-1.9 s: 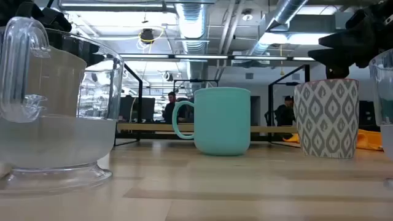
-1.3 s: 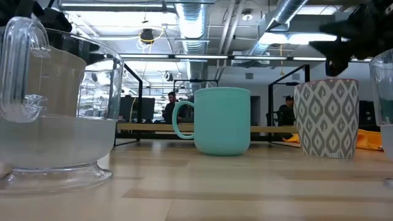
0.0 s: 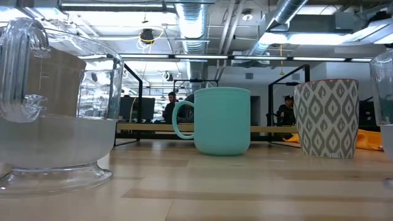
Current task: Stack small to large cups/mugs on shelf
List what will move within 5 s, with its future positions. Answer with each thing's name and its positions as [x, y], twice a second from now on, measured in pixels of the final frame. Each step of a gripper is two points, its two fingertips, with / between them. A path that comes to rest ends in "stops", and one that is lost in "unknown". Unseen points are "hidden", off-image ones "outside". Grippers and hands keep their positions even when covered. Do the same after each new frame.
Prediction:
beige cup: [53, 103] [53, 103] [53, 103] [53, 103] [53, 103] [53, 103] [53, 103] [53, 103] [51, 103] [63, 72] [90, 30]
robot's left gripper: outside [74, 0]/outside outside outside outside [71, 13]/outside [63, 28]/[57, 4] [57, 70]/[46, 57] [51, 81]/[49, 79] [61, 67]/[61, 67] outside
robot's right gripper: outside outside outside outside/[327, 13] [355, 19]/[346, 35] [364, 18]/[352, 36] [390, 14]/[370, 35] [389, 7]/[369, 31] [386, 6]/[367, 30] outside/[346, 18] outside

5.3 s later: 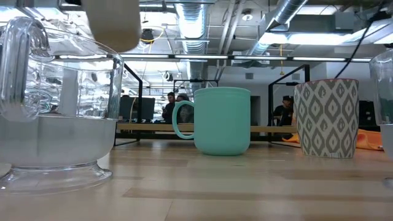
beige cup: [112, 15] [151, 41] [161, 78] [163, 83] [160, 92] [161, 93] [159, 92] [158, 93] stops
robot's left gripper: [107, 0]/[107, 0] [141, 35]/[141, 35] [156, 65]/[156, 65] [156, 69]/[156, 69] [154, 78]/[154, 78] [154, 78]/[154, 78] [153, 78]/[153, 78] [153, 78]/[153, 78] [152, 78]/[155, 77] [151, 79]/[156, 77] [154, 75]/[161, 71]

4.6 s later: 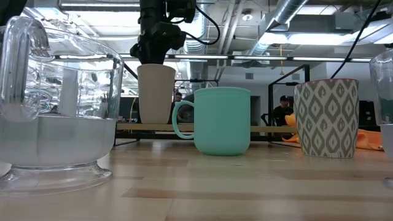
robot's left gripper: [150, 79]/[156, 77] [156, 71]/[163, 67] [171, 14]/[178, 3] outside outside outside outside outside outside outside outside

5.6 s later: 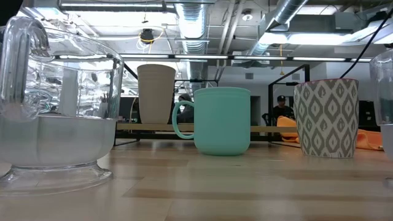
black cup: hidden hidden hidden hidden hidden hidden hidden [181, 22] [181, 24] [181, 42] [182, 63]
robot's left gripper: outside outside outside outside outside outside [189, 21]/[198, 15] [187, 30]/[195, 26] [187, 33]/[194, 30] [183, 28]/[191, 25] [153, 24]/[161, 20]
robot's right gripper: outside outside outside outside outside outside outside/[211, 2] outside/[205, 13] [194, 14]/[198, 22] [195, 15]/[195, 15] [201, 26]/[202, 26]

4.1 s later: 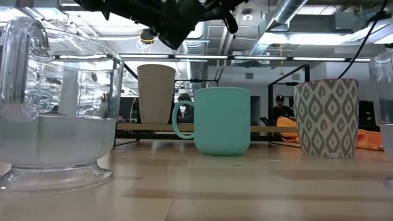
black cup: [181, 25] [181, 46] [182, 68] [182, 83] [182, 90] [181, 98] stops
robot's left gripper: [187, 32]/[194, 30] [177, 27]/[186, 24] [148, 18]/[155, 13] [133, 5]/outside [132, 9]/[141, 2] [133, 9]/[141, 2] [133, 9]/[141, 1] [134, 9]/outside outside outside outside
robot's right gripper: [195, 17]/[197, 20] [196, 10]/[196, 10] [198, 39]/[198, 39] [195, 76]/[195, 76] [190, 84]/[191, 84] [189, 83]/[191, 84] [188, 83]/[191, 84] [184, 79]/[190, 83] [185, 43]/[190, 50] outside outside

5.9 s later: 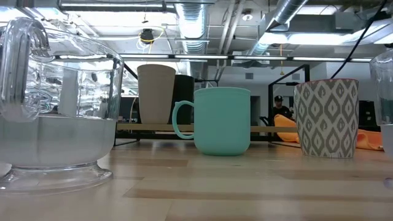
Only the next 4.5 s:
black cup: [179, 99] [179, 99] [179, 99] [179, 99] [179, 99] [178, 99] [168, 98] [159, 98] stops
robot's left gripper: outside outside [150, 5]/outside [170, 65]/[184, 59] [168, 80]/[180, 80] [164, 85]/[170, 85] [161, 84]/[161, 84] [155, 82]/[155, 82] stops

